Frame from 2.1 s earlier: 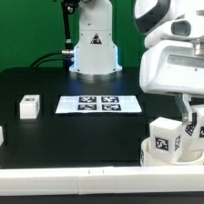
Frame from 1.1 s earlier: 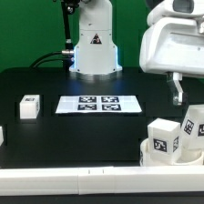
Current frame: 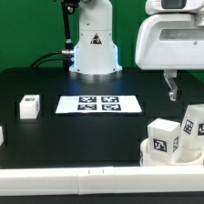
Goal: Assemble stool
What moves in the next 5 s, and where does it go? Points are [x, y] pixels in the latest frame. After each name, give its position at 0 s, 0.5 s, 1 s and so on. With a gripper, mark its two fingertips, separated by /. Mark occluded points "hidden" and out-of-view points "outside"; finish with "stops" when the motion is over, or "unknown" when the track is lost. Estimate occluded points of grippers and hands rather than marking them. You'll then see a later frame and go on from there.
round white stool seat: [172, 157] [172, 157] [172, 157] [172, 157] [172, 157] [171, 155] [168, 151] [159, 144] [159, 146] [161, 148] [163, 151]
white tagged stool leg: [164, 143] [164, 143] [164, 143] [164, 143] [164, 143] [164, 141] [158, 135] [140, 122] [139, 122] [140, 121] [142, 121]
white tagged stool leg: [196, 129] [196, 129] [196, 129] [196, 129] [196, 129] [196, 129] [193, 128] [183, 126] [180, 128] [173, 130] [167, 133]
gripper: [180, 99]/outside [197, 98]/outside [201, 101]/outside outside outside/[195, 107] [200, 131]/[189, 119] [188, 127]/[191, 122] [175, 122]/[191, 123] [167, 122]/[188, 126] [166, 122]/[187, 129] [163, 127]/[179, 136]

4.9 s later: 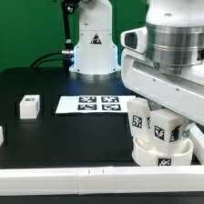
round white stool seat: [163, 151] [167, 152] [169, 155] [171, 156] [173, 157] stops
white tagged stool leg: [141, 121] [146, 121] [145, 127] [147, 129] [148, 132] stops
white tagged stool leg: [166, 133] [167, 133] [172, 138] [174, 140] [180, 140] stops
gripper: [162, 126]/[179, 135] [167, 127]/[177, 137] [176, 133]/[176, 142] [184, 136]/[174, 143] [191, 136]/[183, 142] [197, 110]/[201, 115] [188, 108]/outside [168, 107]/outside [163, 109]/outside [165, 112]/[202, 105] [167, 134]/[198, 125]

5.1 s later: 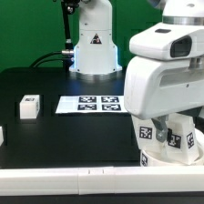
white tagged stool leg: [148, 132] [148, 132] [148, 130] [147, 130] [147, 132] [148, 135] [149, 136] stops
white tagged stool leg: [180, 140] [182, 140] [182, 141] [182, 141] [188, 141] [193, 141] [195, 141] [195, 141] [194, 141] stops
gripper: [168, 139]/[198, 129] [171, 138]/[191, 134] [170, 136]/[193, 139] [172, 135]/[192, 141] [187, 135]/[196, 142] [199, 136]/[196, 143] outside/[200, 142] [201, 116]/outside [192, 114]/outside [183, 110]/outside [191, 114]/outside

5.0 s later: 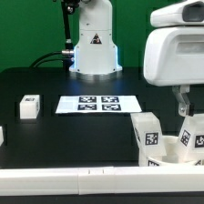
white tagged stool leg: [149, 136] [149, 136] [149, 136] [149, 136] [148, 135] [149, 130] [150, 125] [153, 125] [158, 124] [168, 124] [171, 125]
white tagged stool leg: [193, 140] [193, 140] [193, 140] [193, 141] [194, 142] [189, 144] [176, 144] [173, 145] [166, 144] [156, 140] [154, 139]
gripper: [191, 114]/outside [189, 115]/outside [194, 123]/[201, 115] [194, 140]/[188, 128] [192, 139]/[188, 129] [185, 136]/[189, 131] [165, 134]/[183, 133] [162, 133]/[186, 137] [161, 135]/[183, 141] [155, 132]/[167, 140] [153, 130]/[165, 140]

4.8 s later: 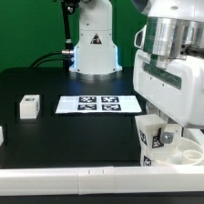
gripper: [154, 131]/[164, 139] [145, 105]/[164, 115] [147, 104]/[168, 114] [117, 91]/[145, 96] [110, 94]/[146, 99] [47, 100]/[82, 101] [45, 103]/[80, 104] [21, 101]/[53, 99] [18, 102]/[48, 100] [19, 103]/[49, 101] [18, 103]/[48, 102]

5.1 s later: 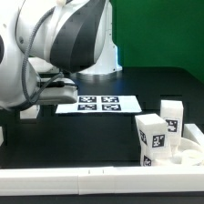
white tagged stool leg: [30, 106] [30, 106] [31, 106] [33, 106] [36, 94] [36, 83] [57, 71] [85, 64] [106, 61] [135, 63] [159, 65]
gripper: [18, 103]/[48, 102] [14, 102]/[44, 100] [18, 103]/[46, 103] [22, 103]/[40, 104] [28, 83]/[43, 83] [24, 80]/[40, 79] [40, 62]/[58, 60] [73, 44]/[94, 43] [86, 42]/[107, 41] [144, 36]/[167, 35] [158, 52]/[181, 52]

